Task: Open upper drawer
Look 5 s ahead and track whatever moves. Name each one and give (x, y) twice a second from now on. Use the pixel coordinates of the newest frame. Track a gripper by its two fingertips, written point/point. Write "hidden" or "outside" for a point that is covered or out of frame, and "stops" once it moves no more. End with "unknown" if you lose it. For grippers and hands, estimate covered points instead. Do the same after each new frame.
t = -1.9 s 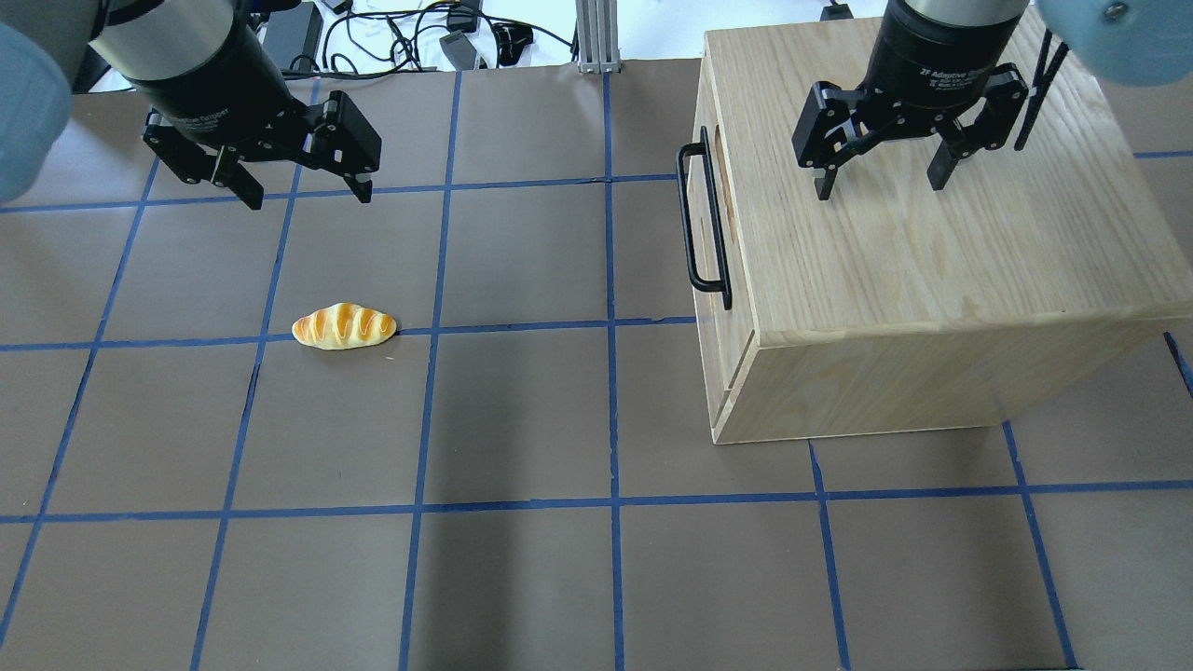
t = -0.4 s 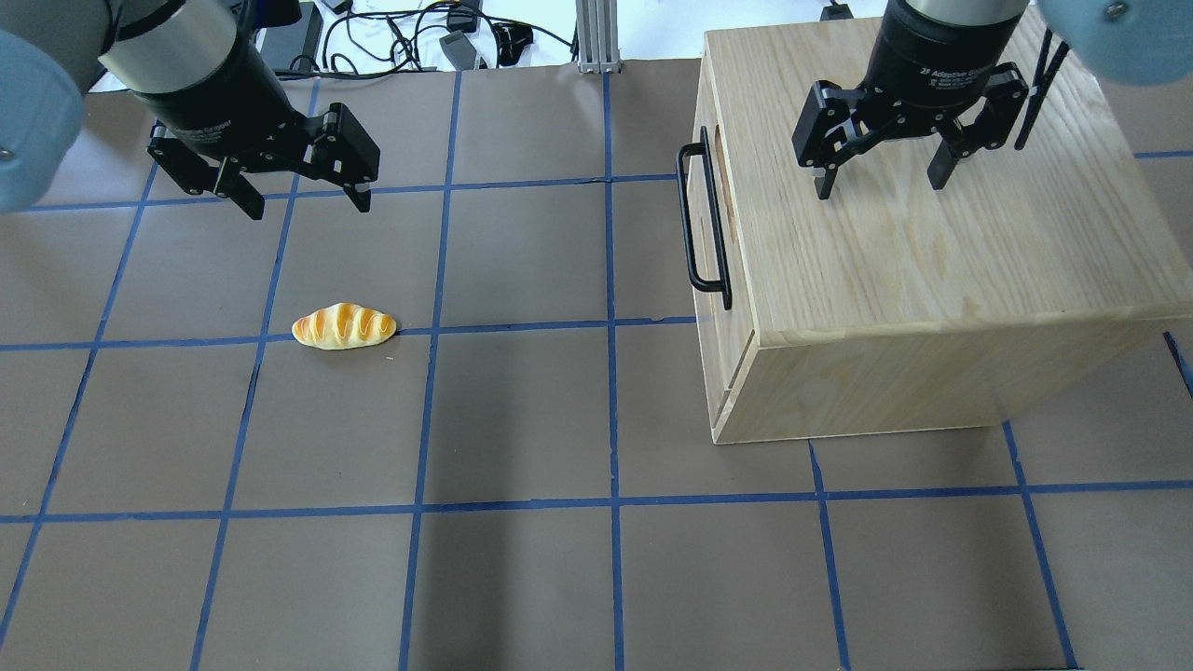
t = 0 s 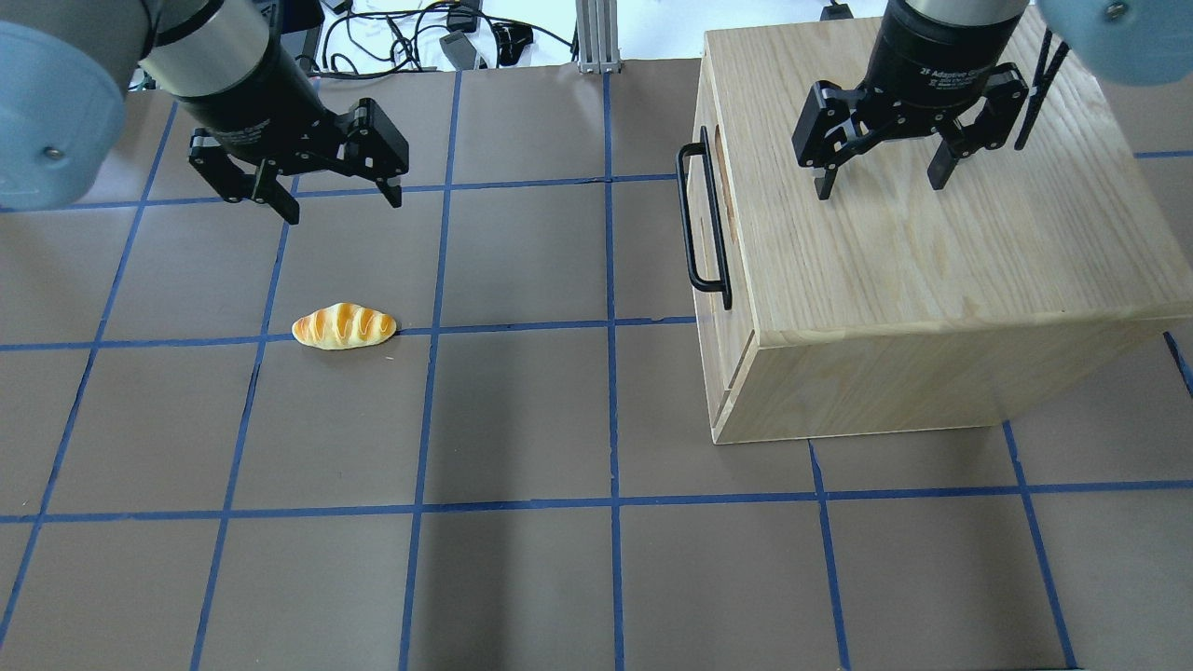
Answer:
wooden upper drawer with black handle: (831, 222) (831, 222) (831, 222) (831, 222) (831, 222) (831, 222) (831, 222) (831, 222) (819, 223) (807, 224) (794, 224)
left gripper: (293, 222)/(397, 205) (426, 206)/(518, 173) (536, 228)/(620, 188) (562, 236)/(647, 195) (610, 258)/(694, 216) (617, 261)/(701, 221) (617, 261)/(701, 223) (617, 261)/(701, 224) (605, 264)/(689, 231) (592, 267)/(677, 238) (577, 262)/(661, 240)

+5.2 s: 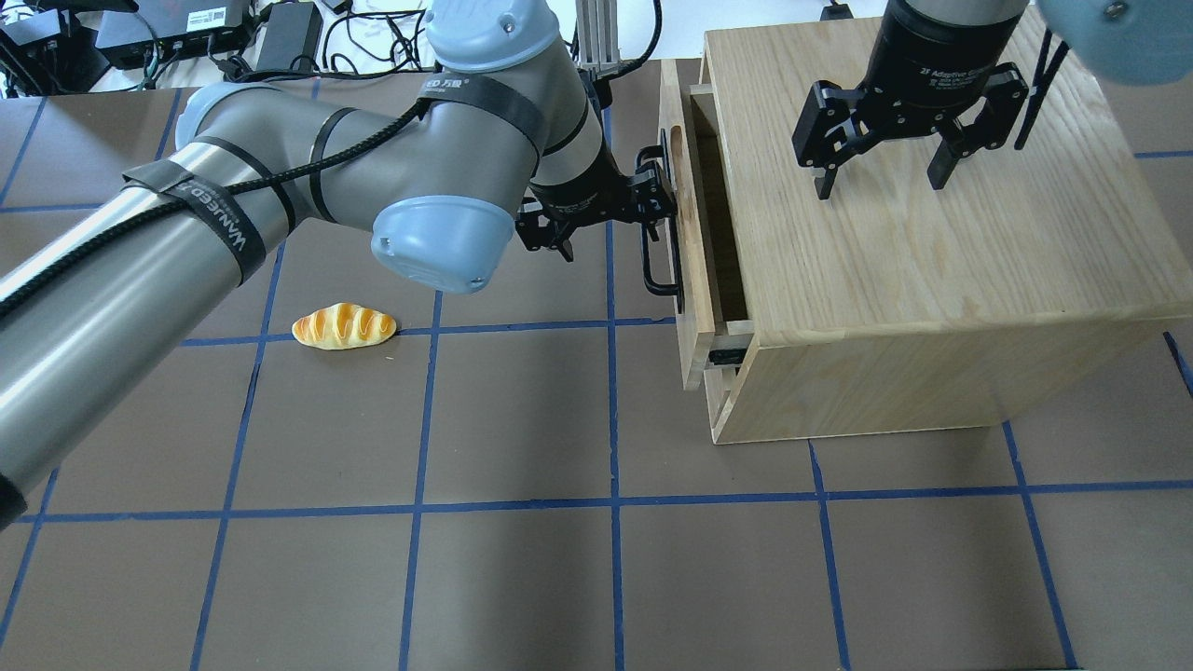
wooden upper drawer with black handle: (788, 224) (775, 226) (758, 226) (736, 228) (716, 229) (708, 229) (703, 229) (695, 229) (686, 230) (677, 230) (668, 231)
left gripper: (570, 259)/(654, 240) (553, 259)/(639, 243) (537, 262)/(623, 248) (514, 264)/(600, 253) (491, 270)/(580, 260) (481, 272)/(570, 263) (474, 271)/(565, 263) (466, 269)/(557, 262) (454, 265)/(546, 257) (441, 259)/(533, 251) (428, 254)/(521, 245)

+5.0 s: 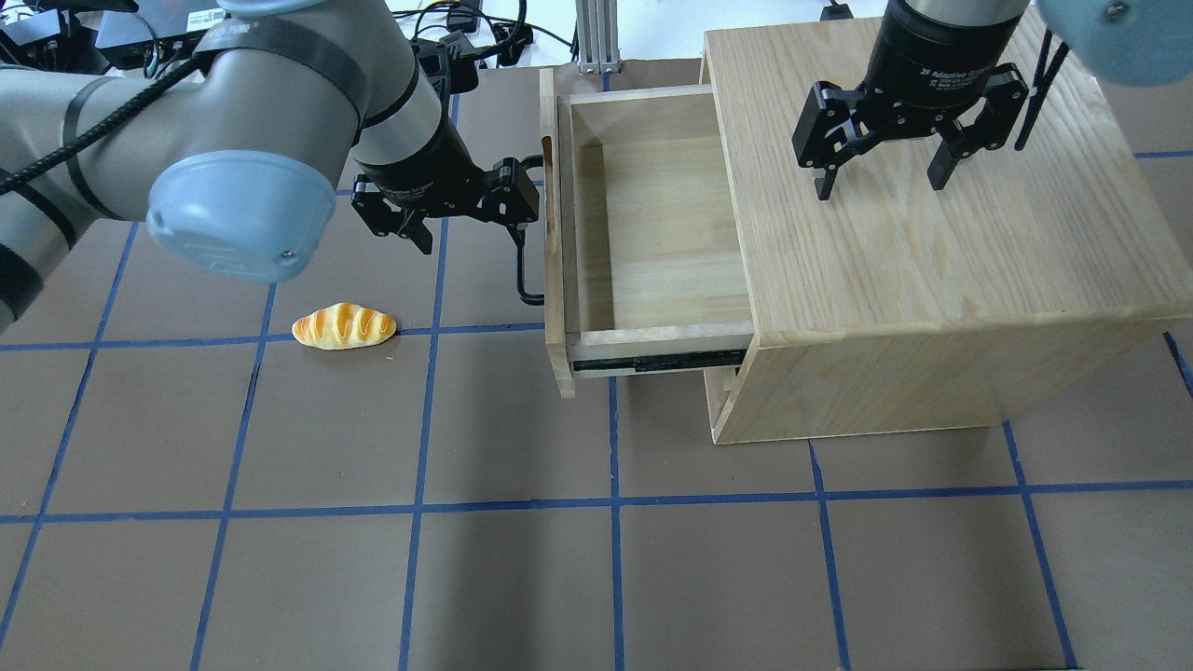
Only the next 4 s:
left gripper: (427, 254)/(520, 244) (357, 245)/(460, 234) (265, 231)/(374, 221) (215, 223)/(326, 214) (205, 222)/(315, 213) (207, 222)/(317, 213) (210, 222)/(320, 213) (213, 225)/(325, 214) (219, 229)/(329, 217)

